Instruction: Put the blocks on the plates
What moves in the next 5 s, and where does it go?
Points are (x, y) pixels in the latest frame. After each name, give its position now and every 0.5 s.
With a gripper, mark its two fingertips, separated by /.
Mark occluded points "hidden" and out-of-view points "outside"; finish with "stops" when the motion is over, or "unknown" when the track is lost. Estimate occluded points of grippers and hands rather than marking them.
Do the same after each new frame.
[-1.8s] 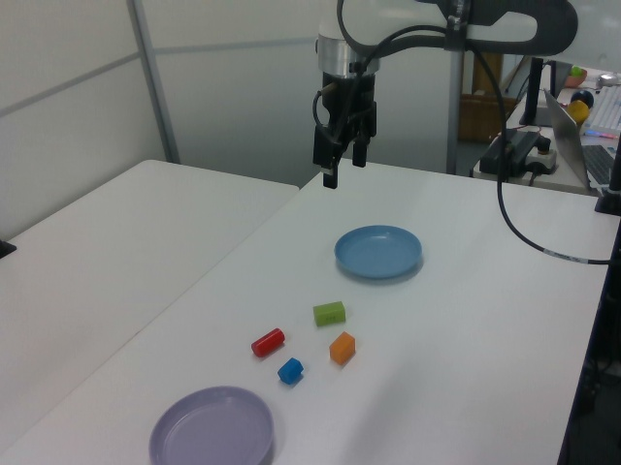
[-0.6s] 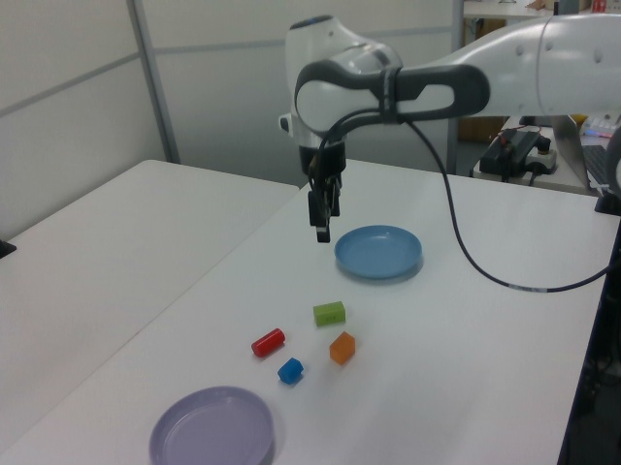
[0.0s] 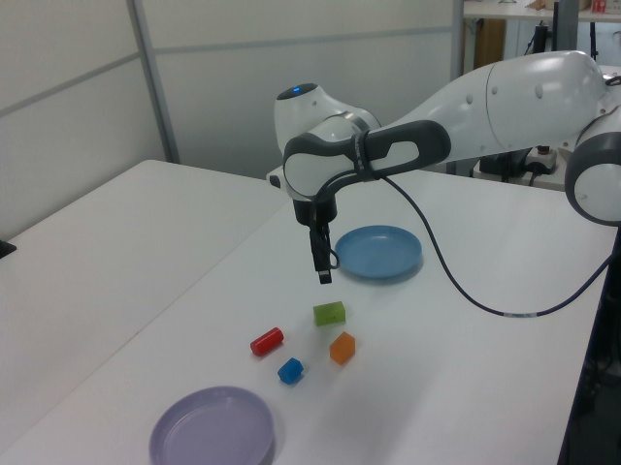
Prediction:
green block: (329, 314) (329, 314) (329, 314) (329, 314) (327, 311) (328, 282) (359, 242) (379, 231) (378, 244) (379, 251) (379, 251)
gripper: (326, 257)/(327, 282) (334, 281)/(338, 307) (333, 293)/(336, 317) (335, 307)/(337, 322) (334, 308)/(335, 318) (328, 283)/(327, 293) (373, 238)/(369, 246) (389, 233)/(384, 241) (387, 235)/(380, 245) (388, 222)/(374, 243) (368, 252)/(349, 275)

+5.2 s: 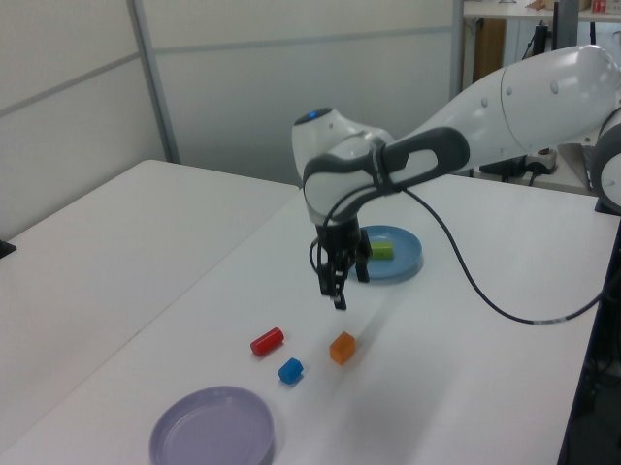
orange block: (343, 348) (343, 348) (343, 348) (333, 335) (350, 280) (380, 256) (386, 261) stops
gripper: (364, 278)/(343, 303) (363, 322)/(342, 351) (352, 339)/(336, 363) (343, 331)/(331, 348) (368, 256)/(355, 268) (390, 255)/(377, 267) (389, 240)/(367, 259) (321, 276)/(303, 299) (305, 295)/(281, 319) (291, 325)/(260, 349) (288, 340)/(256, 363)

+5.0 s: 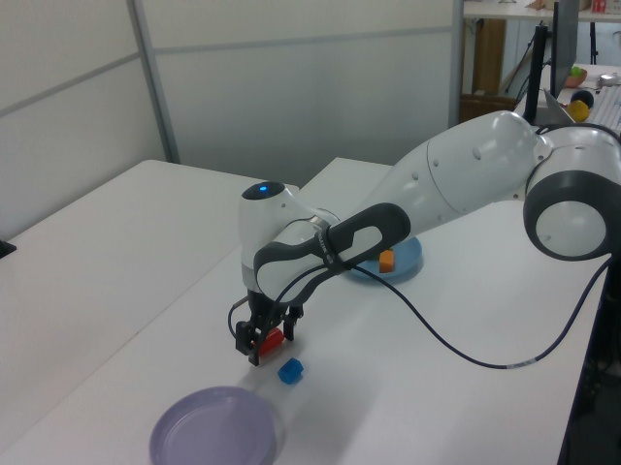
red cylinder block: (267, 342) (263, 342) (238, 340) (214, 392) (220, 431) (223, 437) stops
blue block: (290, 371) (290, 371) (290, 371) (290, 371) (290, 371) (290, 371) (290, 371) (291, 371) (290, 367) (271, 363) (237, 404)
gripper: (288, 340)/(256, 363) (274, 341)/(251, 356) (253, 331)/(229, 347) (220, 395)/(197, 419) (229, 407)/(206, 435) (259, 378)/(229, 415) (300, 346)/(272, 379) (308, 351)/(285, 381) (300, 362)/(288, 378) (283, 352)/(273, 365) (235, 402)/(224, 419)

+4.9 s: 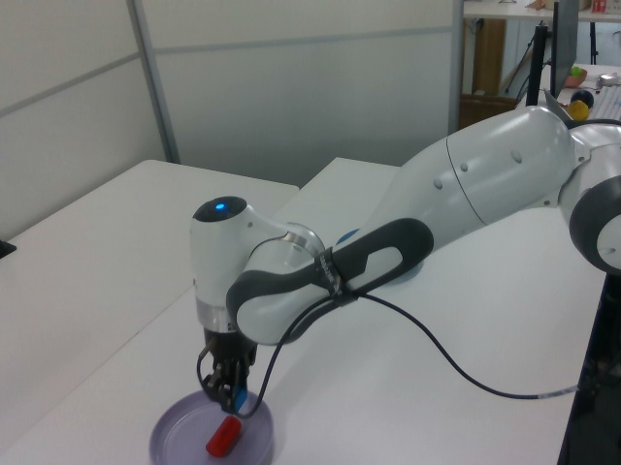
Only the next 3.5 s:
red cylinder block: (223, 437) (216, 435) (204, 432) (207, 432) (219, 435) (229, 436) stops
blue block: (234, 399) (248, 422) (255, 432) stops
gripper: (240, 393)/(229, 408) (236, 408)/(218, 438) (254, 349)/(225, 385) (318, 255)/(286, 283) (370, 190)/(337, 216) (380, 170)/(350, 192) stops

